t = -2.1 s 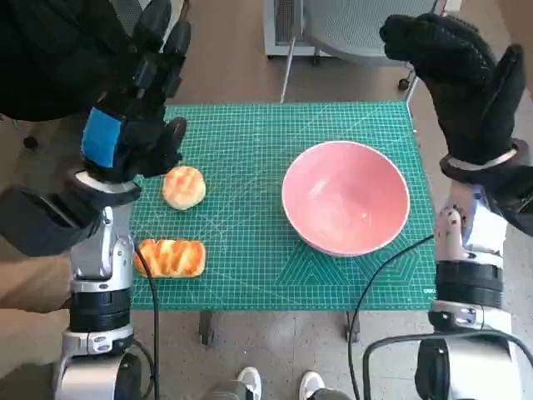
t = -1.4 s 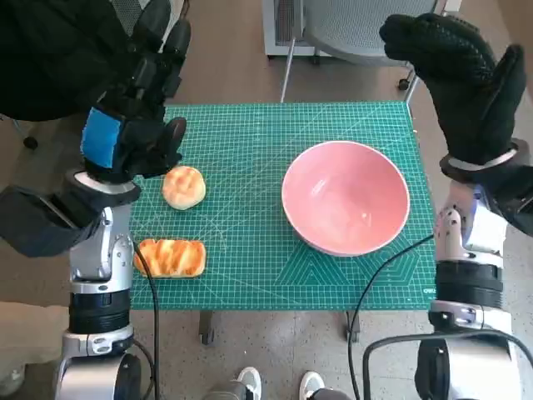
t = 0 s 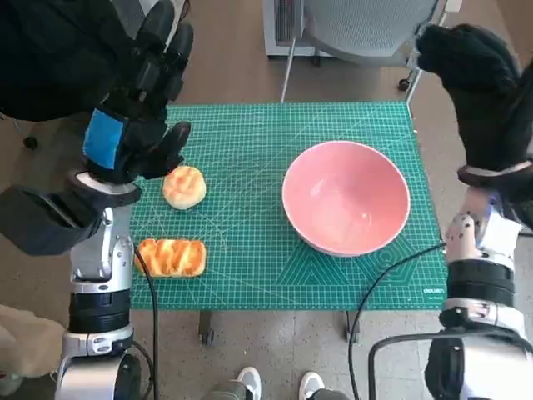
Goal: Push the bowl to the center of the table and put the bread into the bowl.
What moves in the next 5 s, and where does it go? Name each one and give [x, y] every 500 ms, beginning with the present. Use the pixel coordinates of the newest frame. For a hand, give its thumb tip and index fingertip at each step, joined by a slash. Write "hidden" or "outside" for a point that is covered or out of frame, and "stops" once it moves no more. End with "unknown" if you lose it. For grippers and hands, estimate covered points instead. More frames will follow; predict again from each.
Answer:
pink bowl: [346, 198] [346, 198] [346, 198] [346, 198] [346, 198] [346, 198] [346, 198] [344, 199] [339, 201] [331, 203] [320, 206]
left: [186, 125]/[187, 25] [193, 130]/[189, 27] [193, 132]/[187, 27] [191, 134]/[183, 27] [187, 136]/[179, 29] [184, 137]/[175, 29] [180, 137]/[171, 32] [178, 137]/[168, 33] [177, 140]/[168, 37] [174, 145]/[165, 43] [169, 149]/[158, 48]
right: [531, 58]/[424, 31] [520, 76]/[452, 59] [505, 92]/[452, 83] [492, 107]/[446, 104] [485, 119]/[441, 117] [477, 132]/[435, 130] [467, 134]/[425, 133] [450, 137]/[411, 135] [438, 136]/[399, 134] [427, 130]/[388, 130] [412, 126]/[374, 126]

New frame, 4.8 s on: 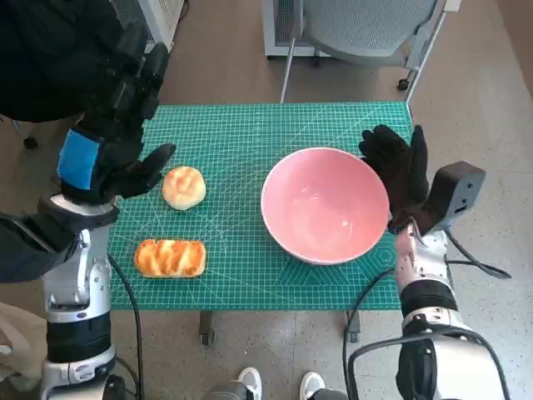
pink bowl: [325, 206] [312, 206] [292, 207] [287, 208] stops
left: [172, 147]/[162, 46] [164, 152]/[152, 51] [153, 156]/[138, 56] [145, 159]/[128, 63] [143, 160]/[124, 63] [148, 157]/[129, 60] [158, 156]/[144, 56] [160, 188]/[157, 85] [161, 220]/[169, 114] [161, 248]/[180, 143] [155, 261]/[185, 173]
right: [418, 127]/[380, 127] [404, 123]/[365, 123] [381, 116]/[343, 118] [371, 112]/[333, 115] [383, 98]/[341, 100] [429, 59]/[360, 50] [473, 51]/[358, 24] [484, 55]/[365, 27] [494, 60]/[372, 31] [501, 64]/[377, 34] [496, 66]/[374, 37]

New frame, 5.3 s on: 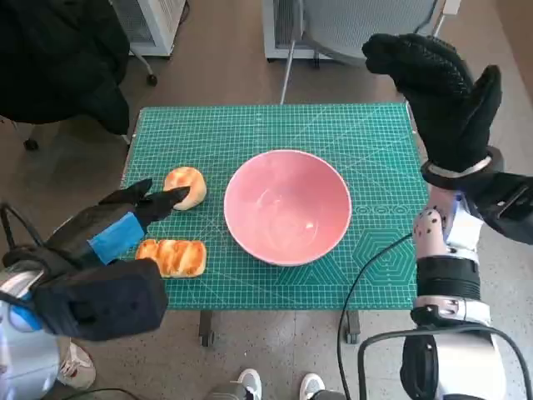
long ridged bread loaf: [170, 258] [170, 258] [170, 258] [170, 258] [170, 258] [170, 258] [171, 261] [170, 262] [170, 252] [174, 236] [190, 215]
left: [152, 268]/[187, 191] [154, 271]/[185, 198] [156, 273]/[182, 206] [158, 277]/[181, 212] [160, 281]/[182, 217] [163, 282]/[180, 230] [164, 281]/[180, 239] [164, 279]/[179, 242] [160, 268]/[180, 231] [152, 250]/[184, 210] [156, 230]/[199, 186]

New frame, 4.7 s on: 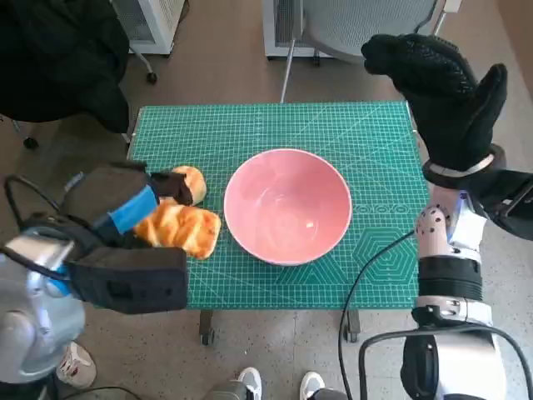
long ridged bread loaf: [177, 227] [199, 207] [231, 196] [247, 192] [248, 194] [254, 192] [267, 185] [273, 195] [278, 208] [288, 229] [291, 233]
left: [148, 243]/[187, 200] [161, 221]/[207, 177] [189, 206]/[241, 166] [203, 200]/[258, 162] [204, 201]/[259, 163] [217, 196]/[270, 157] [248, 179]/[299, 140] [275, 170]/[323, 127] [271, 166]/[318, 118] [239, 155]/[283, 97] [188, 153]/[226, 85]
right: [499, 67]/[371, 40] [497, 68]/[370, 42] [507, 69]/[376, 41] [513, 73]/[380, 44] [516, 77]/[381, 48] [520, 78]/[385, 47] [528, 76]/[394, 43] [531, 74]/[402, 42] [531, 78]/[400, 45] stops

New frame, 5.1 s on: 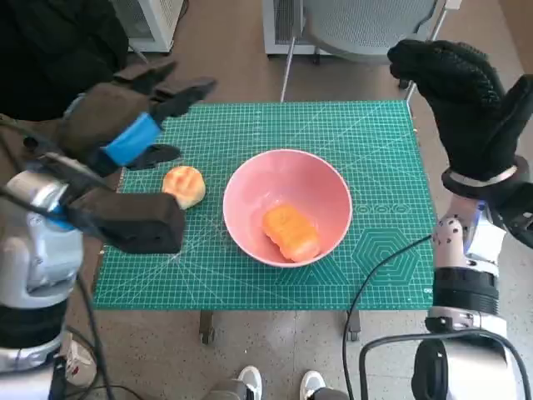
left: [177, 153]/[213, 83] [175, 161]/[207, 88] [173, 168]/[200, 93] [171, 175]/[194, 97] [181, 176]/[204, 106] [181, 181]/[207, 120] [176, 190]/[203, 138] [176, 197]/[200, 152] [179, 201]/[201, 159] [179, 204]/[201, 165] [178, 206]/[201, 171]
right: [527, 78]/[397, 46] [524, 76]/[394, 47] [520, 74]/[391, 48] [516, 72]/[388, 49] [522, 70]/[392, 46] [529, 68]/[398, 43] [531, 68]/[403, 43] [531, 70]/[405, 44] [531, 73]/[407, 46] [531, 78]/[408, 50] [531, 84]/[409, 53]

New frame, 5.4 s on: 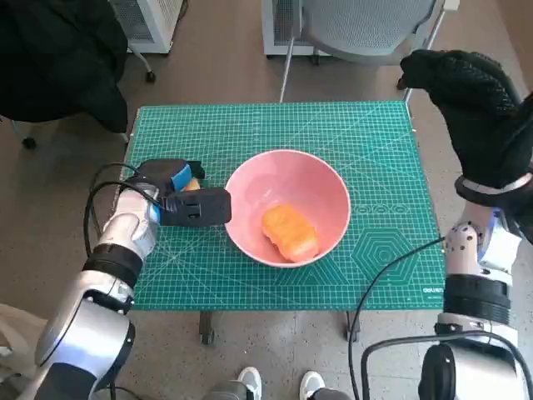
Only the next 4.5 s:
round bread bun: [180, 189] [175, 183] [171, 157] [169, 144] [200, 137] [257, 149] [284, 160] [289, 168] [286, 177] [281, 192]
left: [177, 207]/[202, 175] [172, 200]/[196, 176] [168, 172]/[192, 145] [169, 164]/[192, 126] [195, 159]/[222, 118] [249, 170]/[282, 135] [272, 179]/[310, 152] [281, 187]/[315, 160] [276, 192]/[314, 162] [263, 193]/[316, 151]
right: [531, 89]/[411, 56] [531, 86]/[409, 55] [531, 82]/[403, 56] [527, 82]/[399, 57] [529, 73]/[397, 49] [529, 73]/[397, 50] [531, 76]/[404, 49] [531, 81]/[414, 48] [531, 85]/[418, 49] [531, 87]/[417, 51]

